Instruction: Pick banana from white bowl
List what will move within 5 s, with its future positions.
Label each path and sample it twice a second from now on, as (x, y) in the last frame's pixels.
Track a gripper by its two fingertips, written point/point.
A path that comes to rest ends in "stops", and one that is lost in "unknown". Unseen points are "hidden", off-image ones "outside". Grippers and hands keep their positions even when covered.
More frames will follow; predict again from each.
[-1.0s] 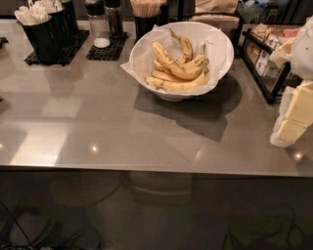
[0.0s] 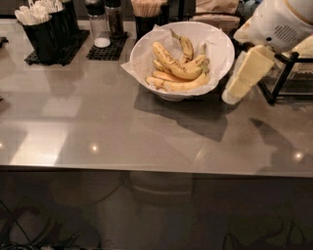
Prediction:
robot gripper: (228, 101)/(236, 38) (203, 89)/(215, 35) (194, 82)/(210, 37) (181, 72)/(202, 39) (173, 62)/(193, 41) (169, 64)/(188, 44) (167, 67)/(185, 48) (165, 70)/(181, 52) (164, 72)/(178, 57) (168, 69)/(179, 56) (167, 68)/(178, 55)

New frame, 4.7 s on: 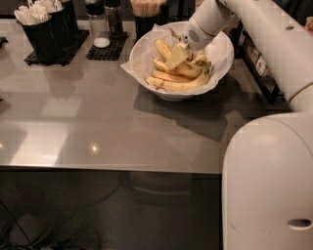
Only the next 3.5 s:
spotted yellow banana: (178, 62) (174, 62) (174, 56) (175, 49) (186, 38) (203, 30) (221, 30) (220, 33)
robot gripper: (169, 67)/(180, 55) (167, 69)/(177, 56) (167, 65)/(177, 51) (169, 58)/(179, 45) (180, 48)/(188, 37) (195, 40)/(201, 30) (208, 40)/(214, 30) (206, 44)/(211, 34)

